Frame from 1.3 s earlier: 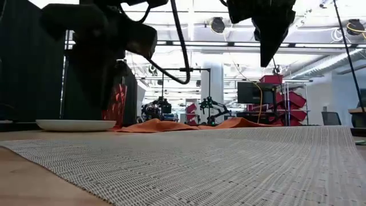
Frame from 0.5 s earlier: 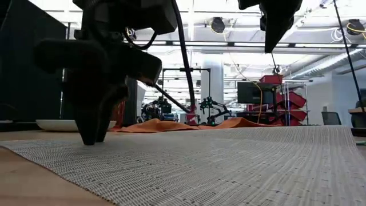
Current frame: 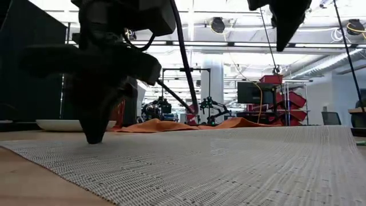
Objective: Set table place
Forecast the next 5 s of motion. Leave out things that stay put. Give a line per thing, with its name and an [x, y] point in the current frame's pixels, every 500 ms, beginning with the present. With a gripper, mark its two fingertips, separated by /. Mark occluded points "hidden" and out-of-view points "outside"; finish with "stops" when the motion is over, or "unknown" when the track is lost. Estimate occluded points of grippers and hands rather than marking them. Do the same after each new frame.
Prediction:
grey woven placemat: [210, 156] [185, 155] [160, 153] [134, 152] [134, 152] [134, 152] [137, 150] [142, 146] [138, 142] [131, 137] [126, 133]
gold spoon with green handle: [322, 140] [306, 139] [290, 139] [274, 138] [274, 138] [274, 138] [274, 138] [271, 138] [261, 138] [247, 138] [232, 138]
left gripper: [93, 143]/[97, 142] [72, 142]/[76, 141] [51, 141]/[55, 140] [30, 140]/[34, 139] stops
right gripper: [278, 51]/[281, 51] [294, 76]/[291, 66] [309, 100]/[302, 81] [325, 125]/[312, 96] [320, 128]/[311, 108] [316, 131]/[309, 121] [308, 133]/[307, 128] [296, 133]/[301, 124] [279, 121]/[288, 113] [258, 111]/[269, 106] [235, 107]/[249, 104]

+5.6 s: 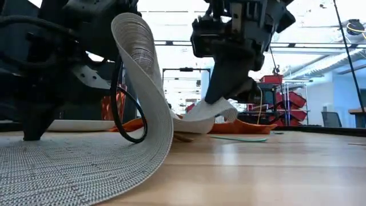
grey woven placemat: [119, 127] [117, 126] [116, 124] [112, 112] [129, 110] [121, 123] [112, 137] [106, 148] stops
left gripper: [30, 140]/[34, 139] [30, 140]/[34, 139] [30, 140]/[34, 139] [0, 140]/[4, 139] [0, 139]/[0, 138] stops
right gripper: [208, 103]/[226, 101] [204, 82]/[213, 94] [208, 70]/[213, 94] [218, 82]/[222, 103] [216, 48]/[230, 59] [230, 57]/[238, 58] [244, 66]/[247, 56] [261, 79]/[253, 61] [289, 108]/[250, 91] [259, 154]/[234, 121] [246, 159]/[232, 127]

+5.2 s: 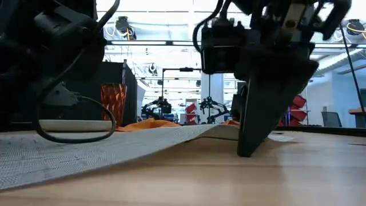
grey woven placemat: [106, 147] [101, 146] [97, 145] stops
right gripper: [244, 156]/[233, 127] [230, 146]/[224, 130] [217, 138]/[216, 131] [209, 137]/[207, 130] [209, 136]/[207, 131] [213, 137]/[210, 132] [216, 137]/[212, 134] [210, 129]/[207, 118] [206, 127]/[204, 113] [206, 134]/[206, 124] [206, 141]/[207, 136]

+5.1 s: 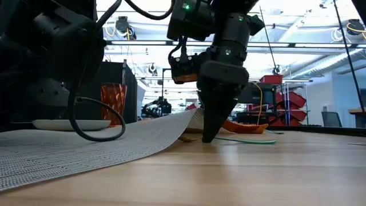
grey woven placemat: [94, 145] [90, 147] [86, 149] [86, 150] [86, 150] [86, 150] [87, 150] [95, 154] [104, 156] [106, 155] [117, 154]
gold spoon with green handle: [221, 139] [247, 136] [273, 133] [295, 125] [313, 116] [335, 126] [345, 135] stops
orange cloth napkin: [190, 126] [190, 126] [190, 126] [190, 126] [190, 126] [190, 126] [191, 126] [194, 126] [197, 126] [199, 126] [202, 127]
left gripper: [0, 139]/[0, 138] [0, 139]/[0, 138] [0, 139]/[0, 138] [0, 139]/[0, 138] [0, 139]/[0, 138] [0, 139]/[0, 138] [0, 139]/[0, 138] [8, 139]/[11, 138] [13, 140]/[17, 139] [10, 141]/[14, 140] [8, 140]/[13, 139]
right gripper: [206, 142]/[208, 138] [232, 140]/[234, 136] [258, 137]/[260, 134] [281, 128]/[284, 126] [300, 119]/[303, 117] [324, 127]/[328, 125] [326, 128]/[319, 125] [287, 122]/[278, 119] [247, 129]/[243, 127] [244, 133]/[241, 131] [270, 138]/[271, 136]

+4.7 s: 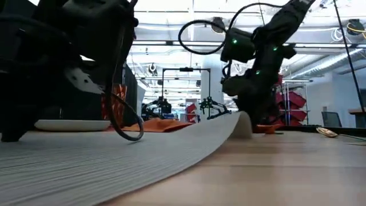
grey woven placemat: [106, 154] [125, 154] [158, 152] [170, 150] [176, 149] [180, 148] [180, 148] [181, 150] [182, 157] [183, 163] [183, 166]
left gripper: [8, 141]/[13, 140] [8, 140]/[13, 139] [47, 137]/[51, 136] [64, 136]/[68, 135] [73, 134]/[77, 133] [85, 134]/[88, 133] [92, 138]/[95, 137] [93, 139]/[97, 138] [88, 140]/[92, 139] [84, 141]/[88, 140] [80, 142]/[84, 141]
right gripper: [250, 133]/[248, 131] [284, 142]/[286, 140] [343, 152]/[346, 149] [328, 143]/[329, 141] [294, 130]/[293, 128] [261, 124]/[259, 122] [259, 135]/[258, 133] [270, 143]/[272, 141] [287, 147]/[289, 146] [299, 151]/[301, 149] [309, 152]/[312, 150]

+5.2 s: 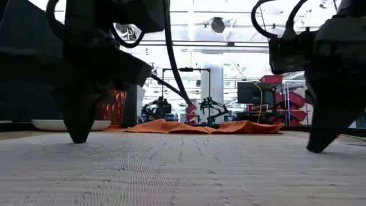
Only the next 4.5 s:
left gripper: [78, 143]/[82, 142] [89, 126]/[92, 125] [112, 76]/[114, 75] [119, 62]/[121, 61] [122, 59]/[125, 58] [130, 71]/[133, 71] [142, 95]/[144, 94] [144, 103]/[147, 103] [146, 112]/[150, 111] [148, 120]/[153, 120]
right gripper: [313, 153]/[316, 151] [306, 125]/[307, 122] [274, 74]/[275, 72] [255, 59]/[254, 56] [239, 52]/[239, 50] [233, 50]/[232, 48] [233, 51]/[232, 49] [231, 51]/[231, 49] [230, 52]/[229, 49] [228, 52]/[228, 50]

